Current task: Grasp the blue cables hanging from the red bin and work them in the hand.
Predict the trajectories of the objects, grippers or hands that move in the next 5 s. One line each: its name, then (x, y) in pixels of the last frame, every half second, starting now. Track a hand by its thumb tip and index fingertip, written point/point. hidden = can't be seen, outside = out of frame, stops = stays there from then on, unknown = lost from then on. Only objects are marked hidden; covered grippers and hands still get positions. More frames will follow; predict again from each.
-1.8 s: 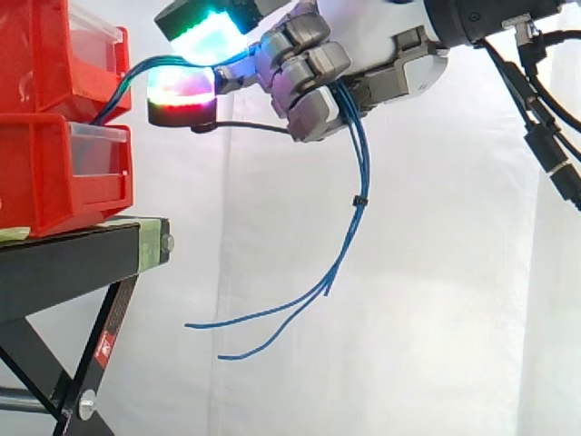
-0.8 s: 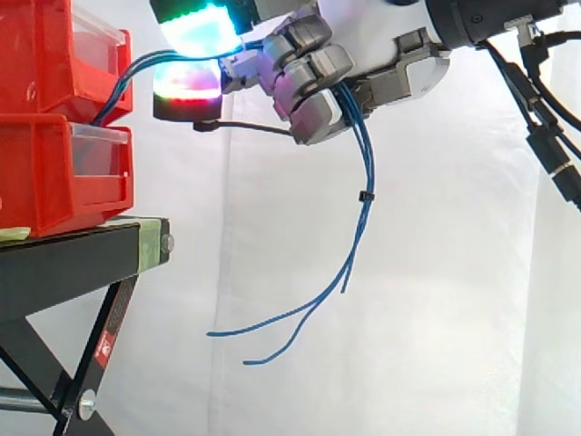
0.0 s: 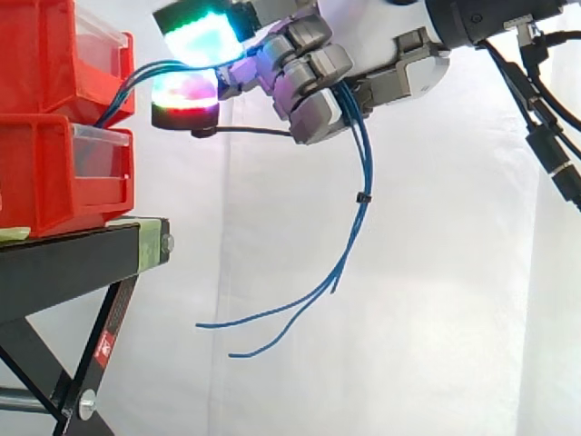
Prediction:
blue cable bundle: (353, 111) (359, 113) (360, 115) (366, 118) (372, 120) (379, 123) (379, 122) (382, 116) (377, 104) (370, 92) (367, 86)
robot hand with glowing fingertips: (206, 53)/(184, 80) (214, 68)/(186, 91) (208, 60)/(182, 90) (212, 67)/(184, 95) (216, 73)/(186, 100) (221, 80)/(189, 105) (228, 59)/(212, 93) (238, 45)/(232, 82) (240, 28)/(233, 71) (235, 17)/(228, 62) (233, 14)/(226, 57)

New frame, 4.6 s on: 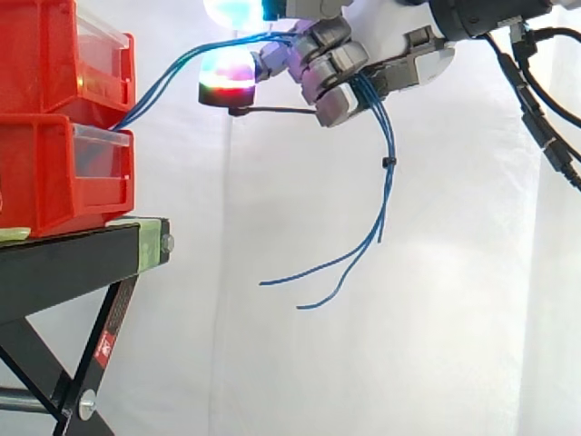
blue cable bundle: (369, 90) (366, 85) (364, 80) (363, 73) (367, 75) (372, 88) (377, 85) (383, 81) (383, 83) (378, 89) (373, 91)
robot hand with glowing fingertips: (234, 15)/(227, 60) (233, 14)/(226, 57) (232, 13)/(224, 53) (230, 14)/(223, 50) (231, 18)/(226, 54) (236, 29)/(229, 66) (240, 50)/(225, 71) (244, 58)/(224, 76) (241, 55)/(220, 75) (232, 46)/(215, 70) (225, 34)/(211, 63)

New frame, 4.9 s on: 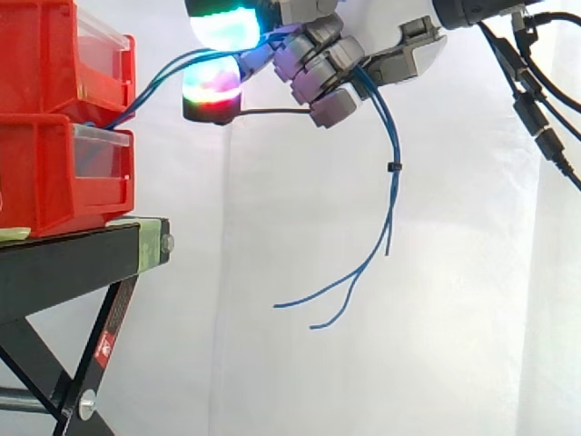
blue cable bundle: (374, 94) (371, 79) (378, 74) (388, 71) (404, 63) (423, 54) (433, 43) (431, 30) (418, 27) (418, 22) (417, 16)
robot hand with glowing fingertips: (225, 38)/(211, 66) (223, 19)/(211, 48) (236, 29)/(213, 54) (253, 46)/(216, 65) (270, 44)/(228, 64) (287, 37)/(242, 60) (296, 26)/(252, 50) (294, 11)/(255, 32) (275, 0)/(268, 13) (283, 0)/(275, 11) (278, 0)/(269, 11)

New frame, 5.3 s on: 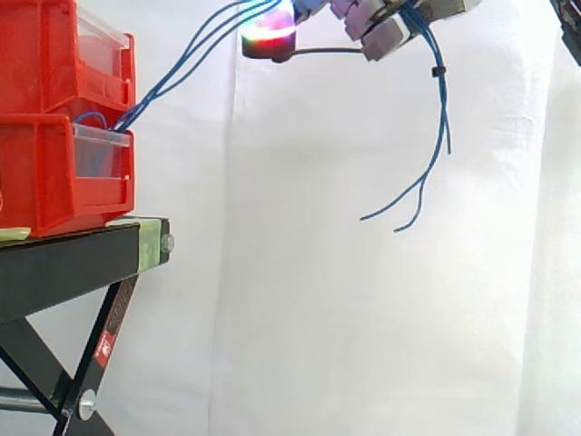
blue cable bundle: (414, 15) (414, 14) (410, 30) (406, 46) (405, 51) (411, 50) (416, 48) (418, 47) (418, 45) (422, 39) (422, 35)
robot hand with glowing fingertips: (273, 0)/(266, 9) (274, 0)/(269, 0) (275, 0)/(267, 10) (276, 0)/(266, 20) (273, 1)/(261, 23) (274, 5)/(256, 28) (274, 9)/(252, 32) (273, 11)/(249, 33) (271, 9)/(247, 32) (269, 6)/(240, 25) (261, 0)/(236, 11)

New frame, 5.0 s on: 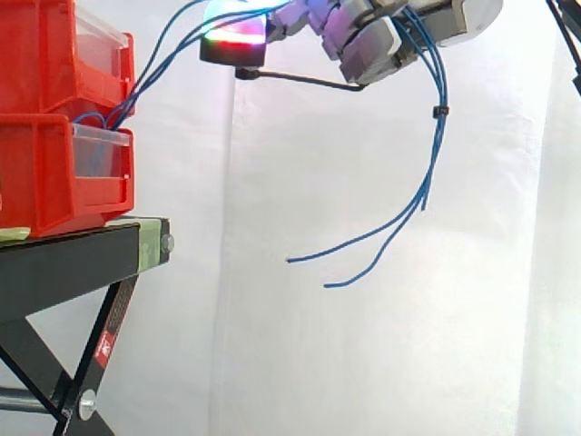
blue cable bundle: (422, 35) (419, 25) (412, 10) (410, 5) (409, 5) (403, 4) (400, 4) (405, 4) (411, 9) (417, 14) (420, 18)
robot hand with glowing fingertips: (261, 0)/(236, 11) (242, 0)/(220, 0) (221, 0)/(197, 0) (212, 0)/(189, 0) (214, 0)/(191, 0) (206, 0)/(185, 0) (198, 0)/(179, 0) (200, 0)/(182, 0) (208, 0)/(188, 0) (216, 0)/(195, 0) (218, 0)/(196, 0)

